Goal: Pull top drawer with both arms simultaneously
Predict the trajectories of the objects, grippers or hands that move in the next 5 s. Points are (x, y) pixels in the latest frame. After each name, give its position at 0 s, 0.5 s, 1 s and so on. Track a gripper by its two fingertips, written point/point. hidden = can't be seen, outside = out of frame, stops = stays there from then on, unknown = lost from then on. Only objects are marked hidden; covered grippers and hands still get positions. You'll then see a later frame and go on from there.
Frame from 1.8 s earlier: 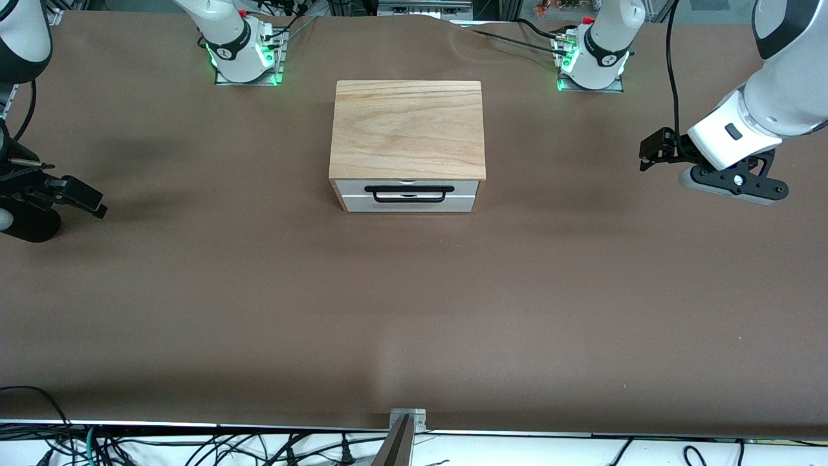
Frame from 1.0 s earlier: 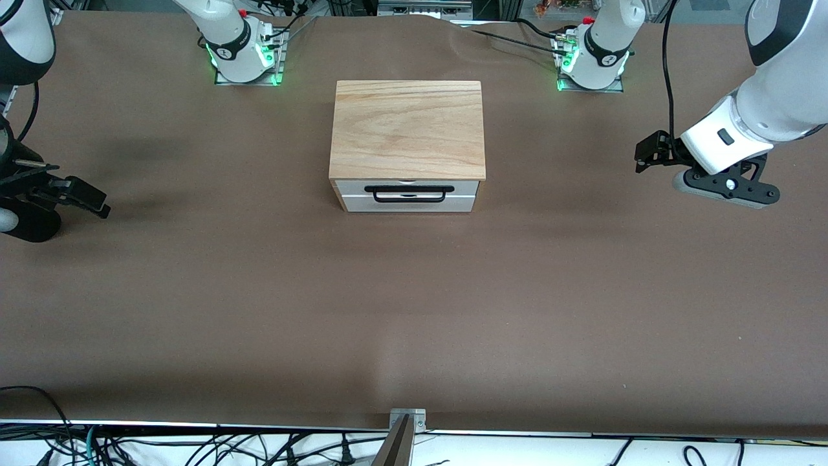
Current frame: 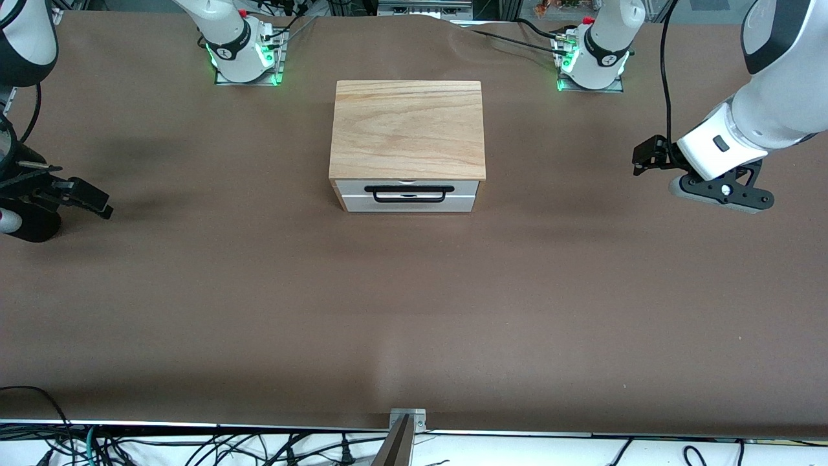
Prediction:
robot's left gripper: (637, 170)/(686, 181) (636, 172)/(684, 183) (636, 172)/(684, 183) (635, 172)/(683, 183) (604, 168)/(643, 185) (541, 165)/(565, 185) (478, 187)/(491, 204) (434, 195)/(438, 212) (430, 191)/(431, 205) (427, 192)/(428, 200) (426, 193)/(427, 197)
robot's right gripper: (59, 208)/(107, 215) (60, 209)/(108, 215) (62, 209)/(110, 216) (63, 211)/(111, 217) (82, 215)/(130, 219) (165, 232)/(203, 234) (266, 245)/(283, 245) (326, 247)/(330, 240) (349, 229)/(351, 218) (374, 211)/(371, 198) (380, 204)/(377, 189)

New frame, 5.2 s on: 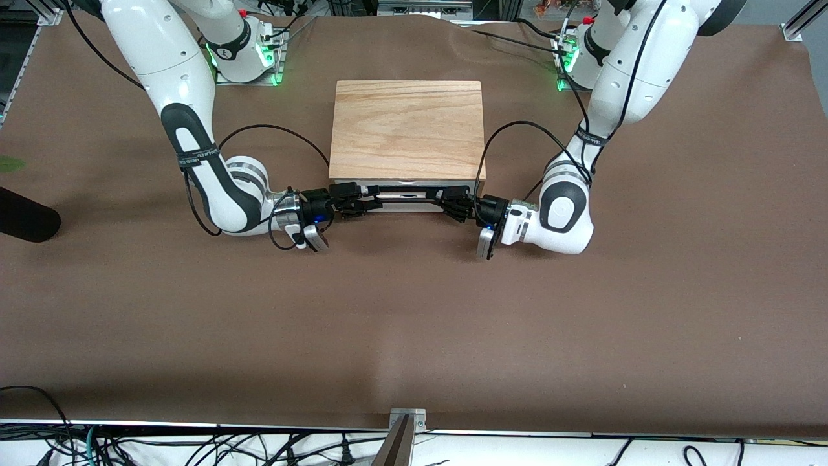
wooden drawer with white front and black handle: (408, 149) (408, 149) (408, 149) (406, 154) (404, 174) (405, 190) (406, 201) (407, 210) (408, 219) stops
robot's left gripper: (426, 193)/(427, 197) (426, 193)/(427, 197) (426, 193)/(427, 197) (425, 201)/(426, 204) (424, 223)/(425, 225) (425, 237)/(425, 240) (426, 249)/(427, 251) (420, 257)/(425, 263) (422, 250)/(429, 262) stops
robot's right gripper: (383, 201)/(380, 189) (385, 196)/(383, 190) (384, 195)/(384, 192) (383, 202)/(383, 199) (382, 224)/(381, 222) (382, 240)/(381, 238) (383, 254)/(382, 251) (382, 268)/(382, 266) (360, 297)/(360, 292) (356, 300)/(354, 291) (329, 311)/(331, 302)

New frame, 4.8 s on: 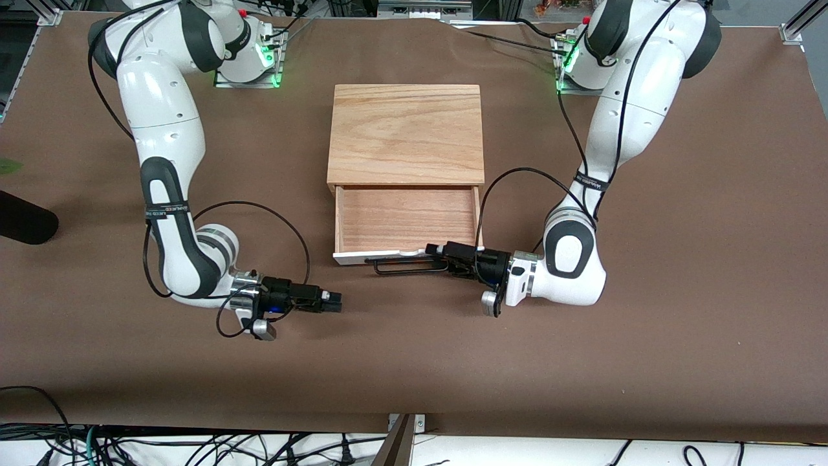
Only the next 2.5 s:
robot's left gripper: (426, 248)/(432, 262) (436, 254)/(442, 265) (457, 260)/(468, 277) (487, 261)/(508, 283) (549, 246)/(587, 269) (607, 205)/(656, 225)
robot's right gripper: (342, 307)/(342, 298) (305, 323)/(311, 310) (298, 336)/(307, 330) (271, 328)/(292, 333) (195, 300)/(228, 302) (79, 259)/(121, 263)

